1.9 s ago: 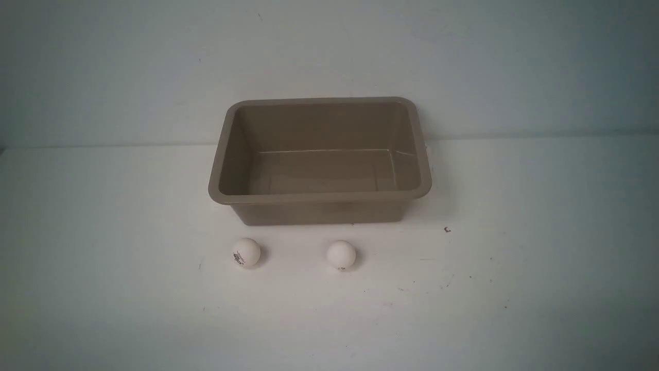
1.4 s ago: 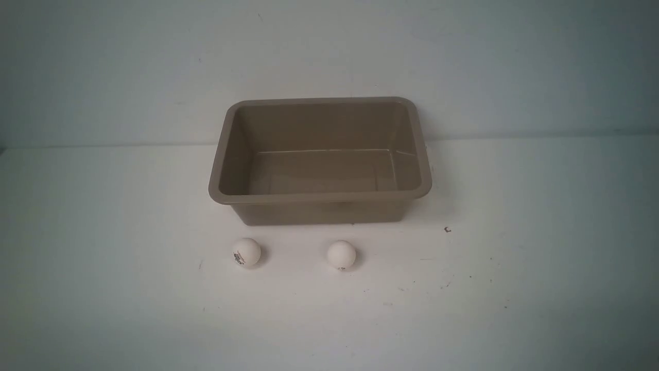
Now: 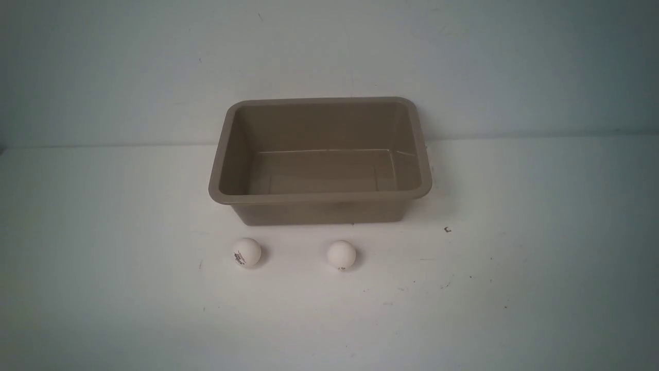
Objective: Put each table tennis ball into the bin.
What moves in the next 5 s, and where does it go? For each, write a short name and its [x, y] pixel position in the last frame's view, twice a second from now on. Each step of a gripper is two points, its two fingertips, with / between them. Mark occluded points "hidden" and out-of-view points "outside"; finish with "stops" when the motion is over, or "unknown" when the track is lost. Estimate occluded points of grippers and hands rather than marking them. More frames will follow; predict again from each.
robot's left gripper: outside outside [10, 353]/[59, 343] outside/[47, 310] [24, 271]/[82, 290] [128, 234]/[167, 256] [168, 235]/[199, 252] [217, 230]/[244, 250] [215, 232]/[244, 247] [222, 241]/[251, 253] [227, 236]/[256, 247]
robot's right gripper: outside outside outside [637, 314]/outside [621, 335]/outside [597, 327]/[637, 290] [551, 283]/[582, 247] [534, 266]/[563, 235] stops

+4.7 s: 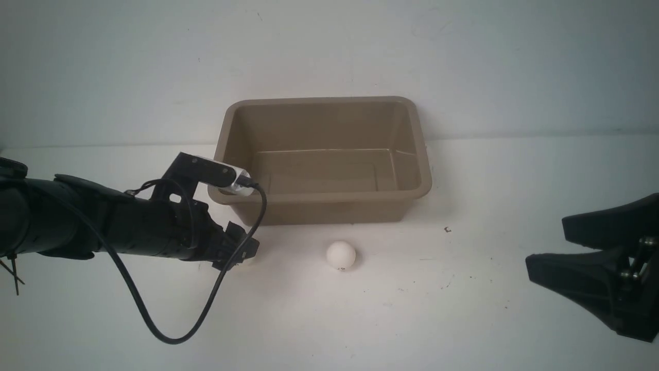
white table tennis ball: [241, 254] hidden hidden [253, 236] [265, 221] [285, 195] [304, 170] [327, 160] [348, 170] [358, 179] [350, 176]
robot's left gripper: [226, 236]/[255, 247] [228, 245]/[257, 256] [233, 248]/[253, 253] [243, 257]/[260, 267] [238, 107]/[259, 118] [267, 130]/[293, 140] [238, 89]/[262, 104] [210, 97]/[237, 111] [211, 101]/[237, 116] stops
robot's right gripper: [534, 264]/[563, 232] [534, 265]/[563, 232] [532, 268]/[561, 236] [532, 269]/[560, 236] [530, 274]/[556, 239] [527, 280]/[552, 244] [468, 280]/[495, 246] [394, 247]/[420, 223] [339, 270]/[364, 249] [338, 264]/[364, 244] [330, 256]/[356, 237]

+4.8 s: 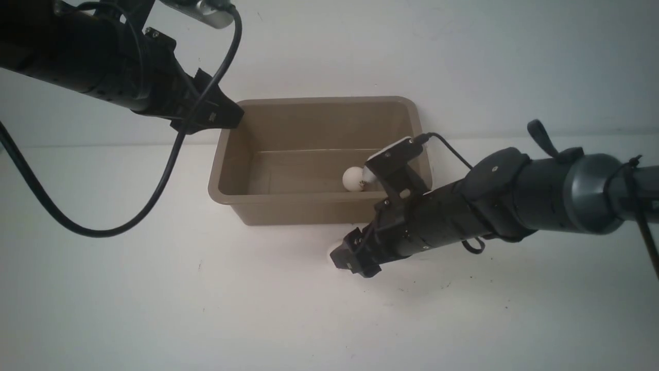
white table tennis ball: [355, 179] [343, 172] [334, 165] [327, 163] [328, 167] [328, 172] stops
white table tennis ball: [342, 256] hidden hidden [313, 263] [332, 196] [351, 144] [362, 153] [362, 171] [345, 156] [334, 154] [340, 152]
robot's left gripper: [210, 101]/[236, 117] [211, 100]/[236, 116] [213, 99]/[238, 115] [212, 95]/[238, 111] [210, 87]/[236, 102] [210, 87]/[237, 103] [191, 92]/[217, 111] [134, 79]/[163, 98] [137, 73]/[166, 91] stops
robot's right gripper: [336, 259]/[362, 239] [326, 263]/[352, 245] [323, 254]/[338, 243] [306, 266]/[319, 252] [315, 164]/[332, 147] [340, 160]/[354, 146] [353, 138]/[378, 116] [434, 61]/[466, 32] [483, 136]/[505, 106] [458, 186]/[472, 158] [438, 195]/[449, 166]

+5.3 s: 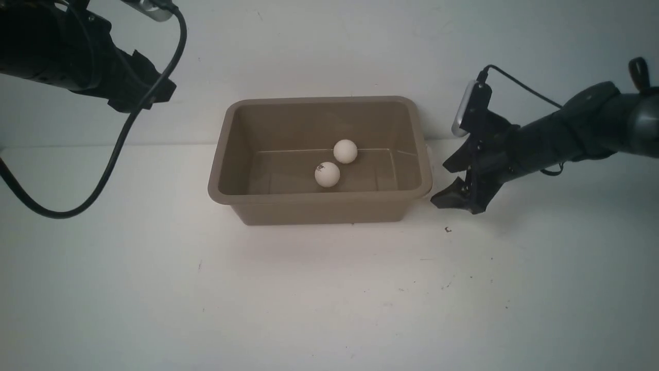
white table tennis ball: [345, 151] [361, 150] [362, 149] [355, 150] stops
white table tennis ball: [423, 174] [423, 174] [424, 176] [428, 176] [424, 172] [393, 177] [362, 183] [336, 188] [320, 191] [308, 192] [305, 192]
robot's right gripper: [434, 201]/[444, 171] [430, 193]/[440, 163] [417, 194]/[428, 166] [421, 191]/[429, 174] [451, 158]/[459, 140] [363, 154]/[370, 132] [350, 149]/[361, 127] [358, 129]/[377, 100] [453, 99]/[476, 80] [460, 153]/[474, 129] [442, 169]/[456, 143]

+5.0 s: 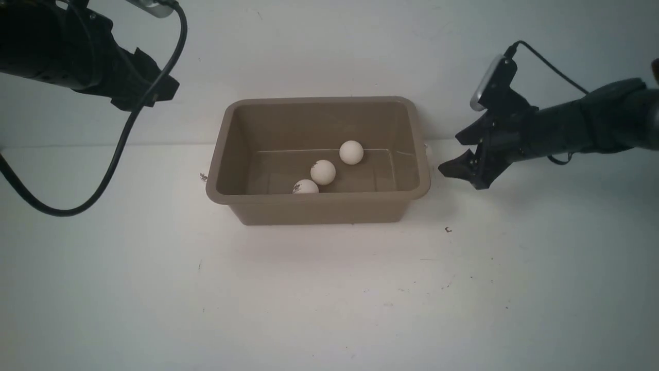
white table tennis ball: [421, 154] [421, 154] [421, 154] [421, 154] [421, 154] [423, 152] [428, 138] [411, 120] [379, 153] [348, 187] [337, 186]
robot's left gripper: [143, 70]/[172, 87] [143, 70]/[172, 88] [145, 73]/[173, 91] [145, 73]/[174, 90] [147, 72]/[176, 89] [147, 72]/[176, 89] [147, 70]/[175, 87] [146, 66]/[174, 84] [146, 66]/[174, 84] [147, 66]/[176, 83] [154, 62]/[182, 78]
robot's right gripper: [442, 168]/[456, 142] [430, 155]/[444, 127] [419, 161]/[432, 133] [415, 164]/[429, 138] [413, 165]/[429, 140] [415, 157]/[426, 140] [429, 138]/[440, 122] [398, 127]/[402, 108] [350, 158]/[355, 139] [354, 117]/[368, 80] outside

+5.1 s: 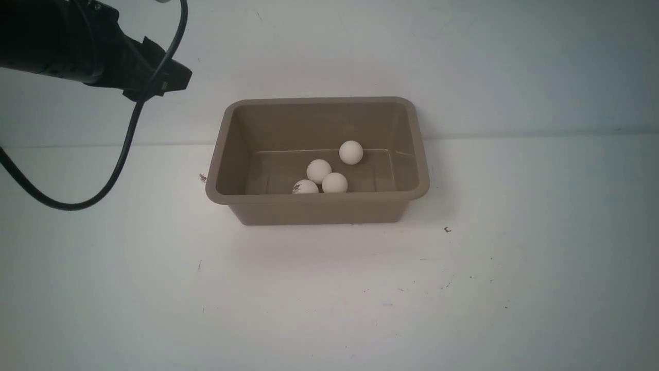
robot's left gripper: [156, 60]/[185, 76] [167, 51]/[195, 64] [180, 41]/[208, 54] [188, 42]/[214, 55] [194, 42]/[219, 54] [196, 44]/[221, 57] [197, 45]/[222, 58] [208, 42]/[232, 54] [210, 43]/[233, 55] [197, 47]/[221, 63] [197, 76]/[221, 90]
robot's right gripper: outside outside outside [629, 276]/outside [640, 301]/outside [638, 300]/outside [655, 307]/outside outside outside outside outside

